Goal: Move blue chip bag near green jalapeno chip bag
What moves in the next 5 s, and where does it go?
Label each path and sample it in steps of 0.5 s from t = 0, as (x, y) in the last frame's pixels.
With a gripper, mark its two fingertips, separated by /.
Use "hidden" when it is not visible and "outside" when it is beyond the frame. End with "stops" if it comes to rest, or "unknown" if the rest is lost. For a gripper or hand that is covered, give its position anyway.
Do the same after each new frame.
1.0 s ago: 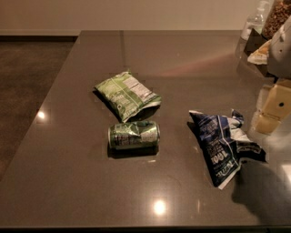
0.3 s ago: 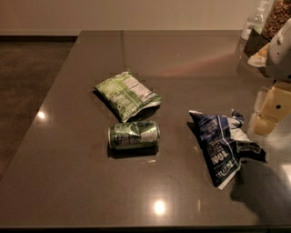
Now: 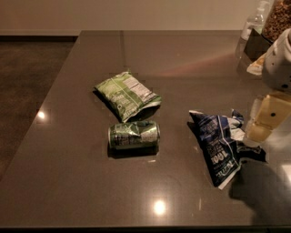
blue chip bag: (225, 144) (225, 144) (225, 144) (223, 141) (218, 133) (210, 117) (195, 98) (181, 89) (168, 84) (170, 90) (172, 95)
robot gripper: (251, 144)/(248, 70) (242, 156)/(240, 84) (235, 166)/(231, 96) (226, 152)/(224, 118) (221, 137)/(219, 124) (212, 120)/(211, 109) (198, 100)/(196, 91) (184, 91)/(182, 82) (172, 85)/(170, 76) (173, 89)/(169, 61) (174, 94)/(167, 46)

